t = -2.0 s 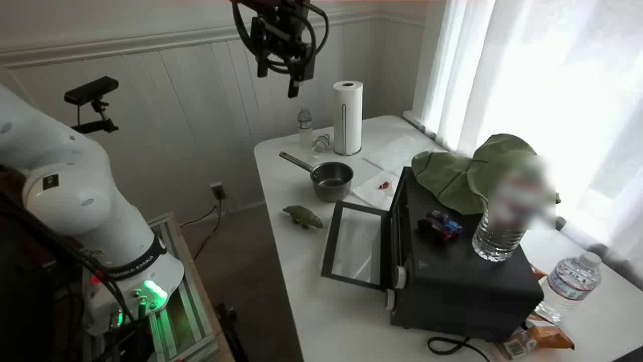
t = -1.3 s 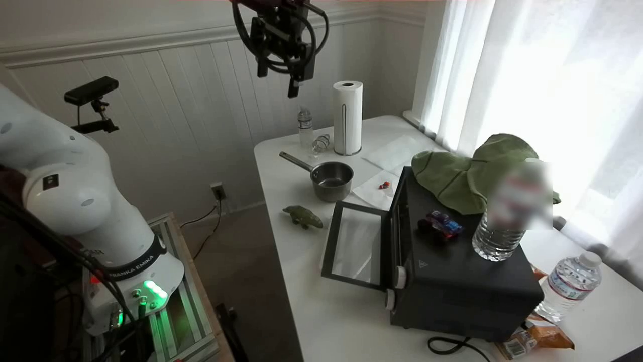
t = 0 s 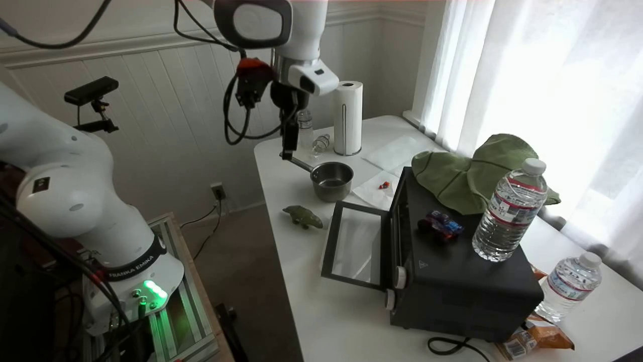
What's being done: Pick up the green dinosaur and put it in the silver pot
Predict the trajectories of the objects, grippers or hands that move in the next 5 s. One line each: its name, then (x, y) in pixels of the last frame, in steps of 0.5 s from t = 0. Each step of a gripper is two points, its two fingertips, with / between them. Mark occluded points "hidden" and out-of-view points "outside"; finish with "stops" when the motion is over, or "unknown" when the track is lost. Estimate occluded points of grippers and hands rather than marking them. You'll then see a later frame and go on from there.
green toy dinosaur: (302, 216) (302, 216) (302, 216) (302, 216) (302, 216) (302, 216) (302, 216) (302, 216) (303, 216) (298, 211) (289, 196)
gripper: (287, 158)/(285, 137) (283, 193)/(292, 173) (284, 202)/(293, 182) (284, 202)/(293, 182) (282, 212)/(294, 192) (285, 222)/(298, 203) (291, 226)/(306, 208) (296, 226)/(311, 209) (300, 228)/(313, 214) (300, 225)/(308, 216) (285, 207)/(294, 200)

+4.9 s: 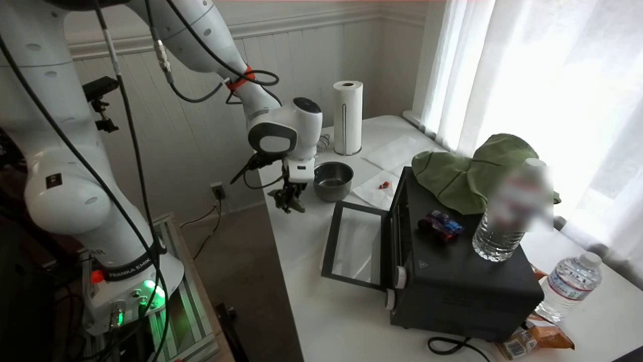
green toy dinosaur: (287, 200) (302, 169) (323, 164) (327, 164) (332, 168) (333, 173) (333, 173) (335, 171) (335, 174) (336, 177) (334, 180)
gripper: (286, 210)/(295, 203) (297, 179)/(307, 171) (318, 171)/(328, 163) (320, 172)/(330, 165) (333, 177)/(342, 168) (333, 184)/(342, 175) (331, 179)/(340, 171) (333, 178)/(343, 170) (335, 181)/(344, 173) (335, 184)/(344, 177) (331, 186)/(344, 175)

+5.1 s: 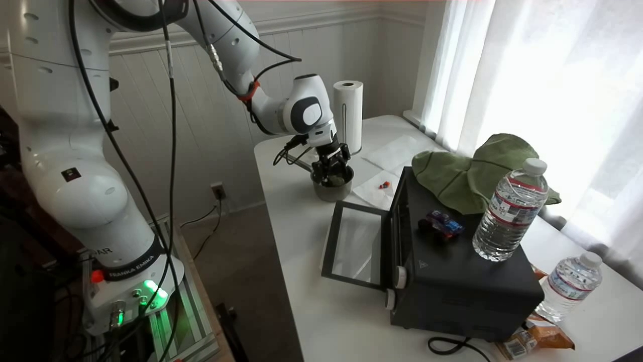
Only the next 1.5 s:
gripper: (330, 185)/(345, 174) (327, 176)/(344, 163) (322, 156)/(339, 142) (312, 151)/(327, 139)

